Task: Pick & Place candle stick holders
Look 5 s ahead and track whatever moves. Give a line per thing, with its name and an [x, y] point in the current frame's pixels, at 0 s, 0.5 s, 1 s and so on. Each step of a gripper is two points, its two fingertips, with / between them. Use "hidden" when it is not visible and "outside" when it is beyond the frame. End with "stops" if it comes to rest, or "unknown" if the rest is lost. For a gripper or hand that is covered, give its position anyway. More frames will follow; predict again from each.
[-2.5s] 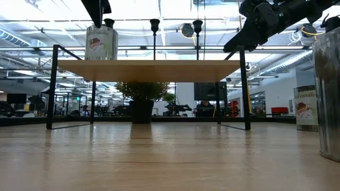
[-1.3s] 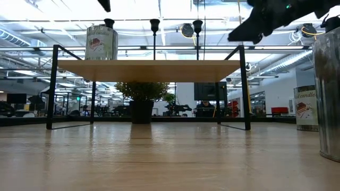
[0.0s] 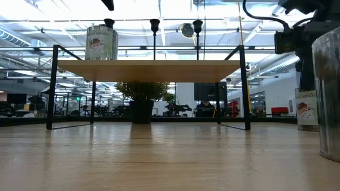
silver scented candle tin: [312, 109] [302, 109] [320, 77] [304, 24] [239, 6] [212, 32] [214, 43] stops
robot's left gripper: [113, 12]/[112, 11] [113, 12]/[112, 11] [113, 12]/[112, 11] [113, 12]/[112, 11] [118, 10]/[117, 9] [118, 10]/[117, 9] [118, 10]/[117, 9] [117, 10]/[117, 9] [117, 10]/[117, 9] outside outside
robot's right gripper: [303, 85]/[302, 89] [304, 89]/[304, 90] [337, 61]/[337, 62] outside outside [220, 16]/[220, 16] [220, 28]/[220, 28] [214, 29]/[212, 31] [212, 21]/[209, 23] outside [269, 7]/[264, 11]

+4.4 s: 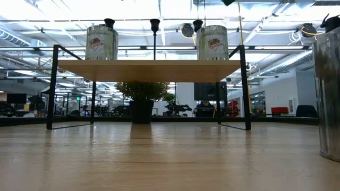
silver scented candle tin: [331, 94] [331, 94] [331, 94] [331, 94] [331, 94] [334, 94] [334, 91] [319, 86] [256, 84] [205, 90] [210, 102]
robot's left gripper: [123, 2]/[122, 1] outside [156, 4]/[155, 2] outside outside outside outside outside outside outside outside
robot's right gripper: outside [261, 1]/[257, 5] [325, 5]/[316, 13] [321, 5]/[311, 14] [337, 36]/[327, 44] outside/[333, 42] outside/[335, 56] [300, 68]/[299, 68] [204, 22]/[204, 22] [195, 75]/[195, 75] [200, 81]/[200, 82]

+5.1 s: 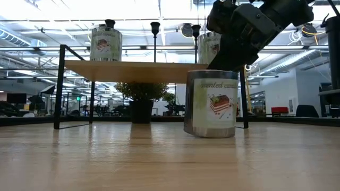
silver scented candle tin: [211, 103] [214, 104] [214, 104] [213, 104] [206, 104] [193, 85] [169, 17] [163, 31] [157, 44] [158, 45] [158, 47]
robot's left gripper: outside [150, 6]/[149, 3] [209, 21]/[203, 13] [216, 70]/[217, 67] [208, 79]/[208, 78] [199, 65]/[199, 64] outside [159, 24]/[159, 24] [157, 32]/[156, 32] [157, 32]/[156, 31] [146, 6]/[145, 4]
robot's right gripper: [200, 81]/[200, 82] [203, 81]/[203, 83] [229, 48]/[225, 54] [271, 54]/[264, 59] [281, 75]/[274, 78] [277, 72]/[271, 76] [274, 67]/[268, 72] [274, 67]/[268, 72] [274, 67]/[268, 72] [274, 67]/[268, 72] [272, 64]/[266, 69]

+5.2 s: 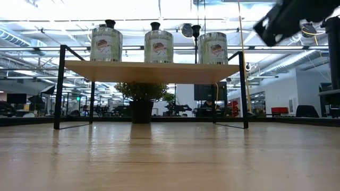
robot's left gripper: outside outside [75, 1]/[74, 1] [68, 3]/[68, 3] [62, 14]/[62, 14] [72, 28]/[72, 28] [77, 42]/[77, 42] [77, 45]/[77, 45] [79, 33]/[78, 32] stops
robot's right gripper: [273, 30]/[264, 39] outside outside [290, 17]/[282, 22] [275, 32]/[270, 36] [273, 34]/[268, 37] [268, 58]/[264, 61] [266, 55]/[262, 57] [269, 67]/[264, 69] [269, 67]/[265, 70] [270, 54]/[266, 56]

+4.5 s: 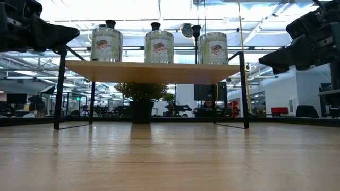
robot's right gripper: [269, 67]/[265, 70] [270, 54]/[266, 56] [271, 41]/[267, 45] [271, 42]/[267, 45] [271, 55]/[267, 58] stops

